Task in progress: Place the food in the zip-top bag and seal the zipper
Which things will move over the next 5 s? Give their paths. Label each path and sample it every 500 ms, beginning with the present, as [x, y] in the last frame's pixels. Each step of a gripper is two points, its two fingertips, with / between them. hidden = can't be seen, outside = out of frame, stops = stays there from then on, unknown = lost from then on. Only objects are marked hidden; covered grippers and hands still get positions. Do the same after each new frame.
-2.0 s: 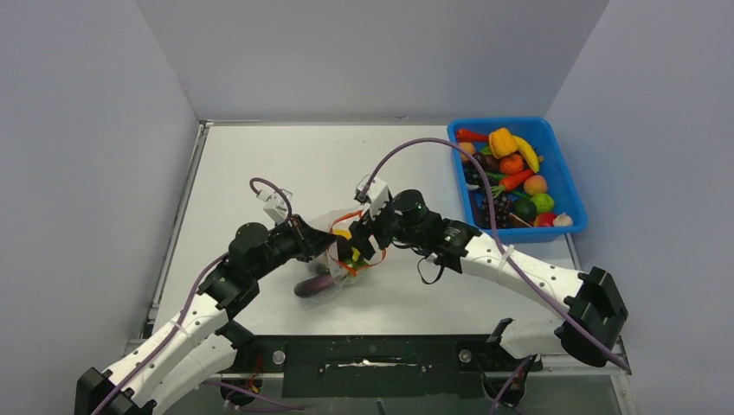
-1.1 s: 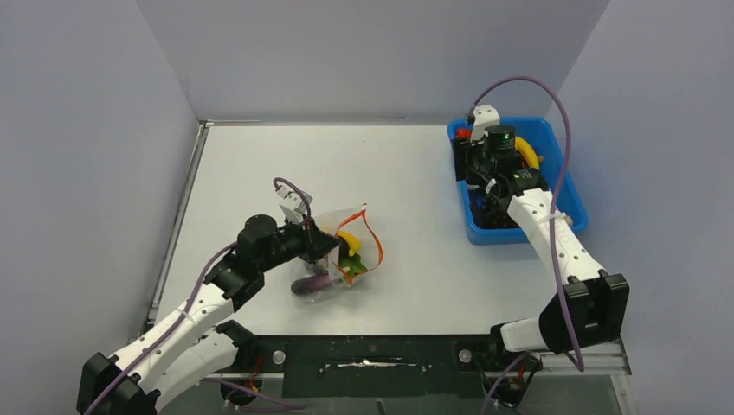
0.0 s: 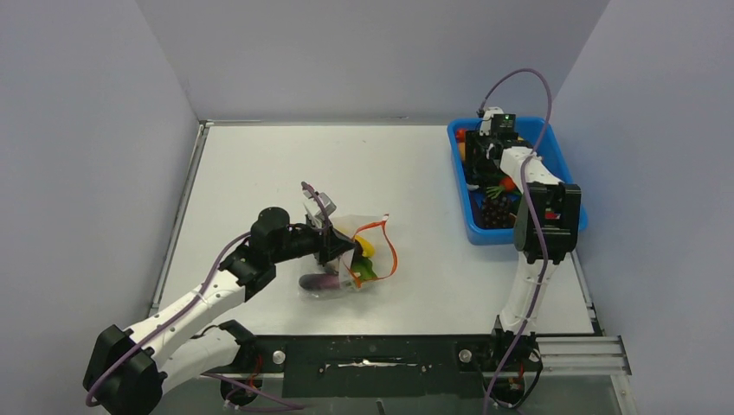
dark maroon fig-shaped fruit: [482, 183] [482, 183] [482, 183] hidden hidden [438, 198] [408, 215] [384, 226] [365, 231] [360, 227] [362, 233]
yellow toy banana: [364, 246] [370, 246] [369, 246] [370, 246] [372, 246] [372, 244] [374, 244] [373, 244] [372, 244] [374, 246] [380, 254]
purple toy eggplant: [320, 282] [326, 281] [326, 280] [327, 281] [331, 283] [332, 283] [334, 284] [334, 284] [336, 285] stops
robot's right gripper: [471, 161]/[490, 159] [474, 163]/[487, 162] [479, 158]/[492, 158] [476, 172]/[489, 173] [461, 179]/[475, 177] [430, 209]/[441, 203] [403, 227]/[412, 218] [373, 245]/[383, 235] [363, 241]/[375, 231] [353, 242]/[375, 224] [374, 254]/[388, 226]

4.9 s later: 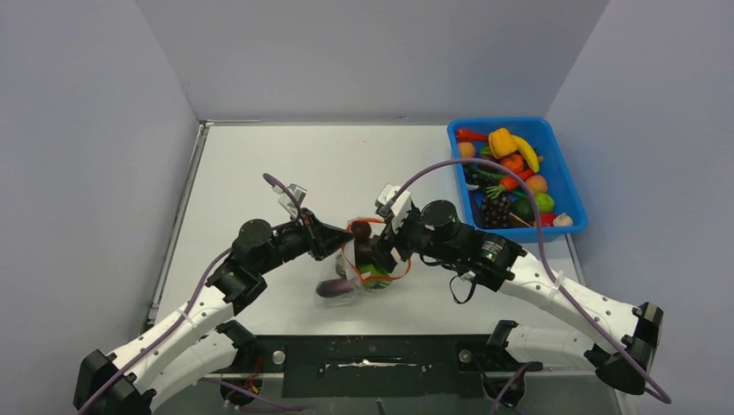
clear zip-top bag with red zipper: [361, 259] [359, 270] [357, 281] [356, 292] [355, 285] [356, 282] [359, 272] [368, 267] [373, 266] [376, 265] [379, 264]
dark maroon fig-shaped fruit: [361, 230] [365, 243] [368, 255] [371, 267] [374, 259] [376, 257] [378, 250] [382, 246] [383, 242] stops
yellow toy banana: [380, 251] [381, 265] [383, 279] [384, 293] [377, 289] [375, 284] [375, 273] [382, 265] [387, 262] stops
green leafy toy vegetable: [373, 274] [369, 286] [365, 298] [361, 310] [354, 305] [353, 300] [357, 290] [365, 283] [371, 283] [376, 281] [381, 281]
purple toy eggplant: [337, 288] [334, 293] [331, 298] [328, 303] [331, 297] [339, 295] [343, 288] [351, 284] [356, 283] stops
dark round toy fruit: [364, 251] [364, 262] [364, 272] [365, 283] [364, 278] [364, 271] [369, 257] [374, 250] [378, 248] [380, 248] [384, 248]
robot's left gripper: [353, 233]/[353, 233] [354, 252]/[354, 252] [354, 261]/[354, 261] [355, 264]/[355, 264] [344, 235]/[350, 246] [343, 234]/[350, 251] [349, 229]/[355, 251] [334, 249]/[340, 275] [335, 267]/[340, 291] [345, 273]/[347, 297] [360, 287]/[364, 308]
robot's right gripper: [367, 249]/[384, 223] [402, 268]/[406, 239] [408, 274]/[408, 254] [399, 272]/[398, 258] [395, 267]/[395, 264] [397, 251]/[397, 249] [395, 239]/[395, 237] [403, 235]/[404, 234] stops

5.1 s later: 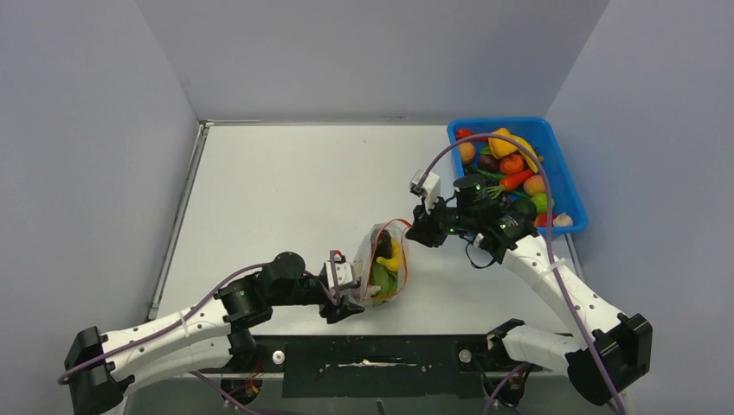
clear zip-top bag with red zipper: [380, 264] [382, 264] [383, 263] [378, 253] [370, 256] [361, 257] [357, 256] [358, 256] [363, 260] [366, 264] [363, 270]
yellow toy banana: [392, 259] [393, 260] [394, 260] [388, 257] [384, 262] [373, 263] [367, 263] [371, 265] [380, 270] [383, 271] [385, 278]
green leafy toy vegetable: [382, 281] [385, 282] [384, 280] [363, 261] [349, 261] [342, 265] [339, 267] [341, 269] [347, 274] [349, 279] [345, 283]
robot's left gripper: [360, 286]/[364, 305] [363, 275]/[370, 293] [376, 294]/[377, 298] [345, 250]/[345, 250] [320, 244]/[320, 244] [312, 244]/[312, 244] [312, 246]/[312, 246] [309, 246]/[309, 246] [288, 231]/[310, 244] [353, 235]/[371, 262] [390, 229]/[404, 260]
robot's right gripper: [408, 233]/[409, 232] [410, 236]/[411, 235] [413, 240]/[414, 238] [425, 245]/[426, 243] [427, 252]/[428, 250] [414, 259]/[424, 243] [405, 243]/[417, 225] [405, 238]/[405, 238] [401, 236]/[401, 236] [396, 242]/[396, 242] [392, 255]/[392, 255]

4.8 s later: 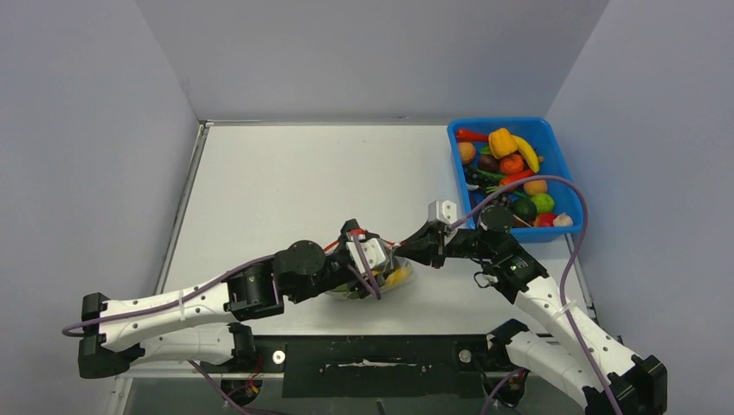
clear zip-top bag with red zipper: [367, 267] [358, 275] [355, 279] [356, 281] [356, 280] [353, 279] [355, 281] [360, 282] [372, 269] [386, 261] [396, 258]
dark maroon fig-shaped fruit: hidden hidden [389, 272] [389, 273] [389, 272] [387, 268] [388, 268] [389, 267] [394, 254] [406, 247] [414, 245]
yellow toy banana: [388, 275] [382, 282] [380, 286] [379, 287] [378, 286] [378, 282] [381, 283] [382, 282] [390, 270] [401, 262] [409, 258]
green leafy toy vegetable: [347, 283] [341, 283] [338, 285] [338, 286] [338, 286] [336, 284] [339, 291] [349, 298] [360, 283] [371, 274] [380, 270]
dark round toy fruit: hidden hidden hidden hidden hidden [380, 269] [380, 269] [382, 268] [388, 256] [400, 250] [408, 246]
robot's left gripper: [380, 238]/[394, 266] [386, 232]/[396, 260] [394, 245]/[397, 261] [398, 252]/[399, 260] [399, 256]/[399, 258] [391, 254]/[391, 256] [379, 255]/[379, 256] [368, 255]/[368, 257] [360, 255]/[360, 257] [356, 257]/[356, 259] [350, 258]/[351, 259]
robot's right gripper: [392, 249]/[392, 249] [392, 259]/[392, 259] [392, 263]/[392, 263] [391, 264]/[391, 264] [392, 263]/[392, 263] [395, 256]/[395, 256] [399, 251]/[399, 251] [404, 241]/[404, 241] [420, 227]/[420, 227] [434, 219]/[434, 219] [444, 216]/[444, 216]

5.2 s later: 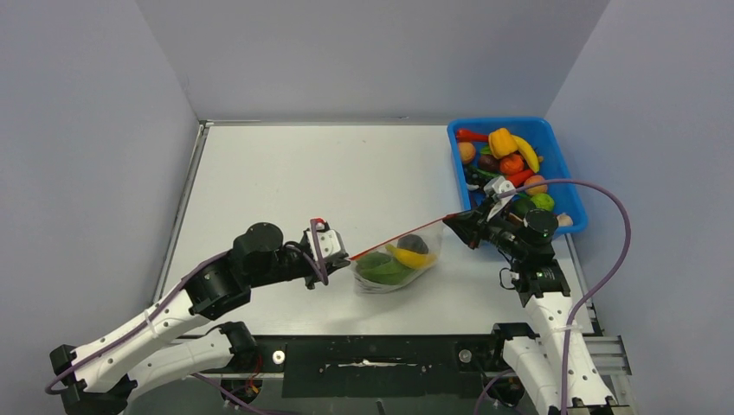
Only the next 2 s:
clear zip-top bag with red zipper: [398, 258] [402, 260] [403, 250] [389, 237] [384, 234]
yellow toy banana: [412, 258] [419, 261] [420, 256] [413, 242] [406, 228]
green leafy toy vegetable: [383, 269] [388, 271] [391, 264] [390, 254] [387, 242]
purple toy eggplant: hidden hidden [381, 277] [370, 269] [363, 262]
dark round toy fruit: [411, 245] [419, 249] [421, 245] [406, 260] [398, 257]
robot's left gripper: [349, 258]/[349, 260] [349, 261]/[349, 263] [346, 247]/[347, 248] [331, 223]/[332, 224] [313, 208]/[337, 216]
robot's right gripper: [446, 216]/[446, 216] [451, 222]/[451, 222] [454, 215]/[457, 214] [448, 204]/[473, 193] [458, 198]/[488, 188]

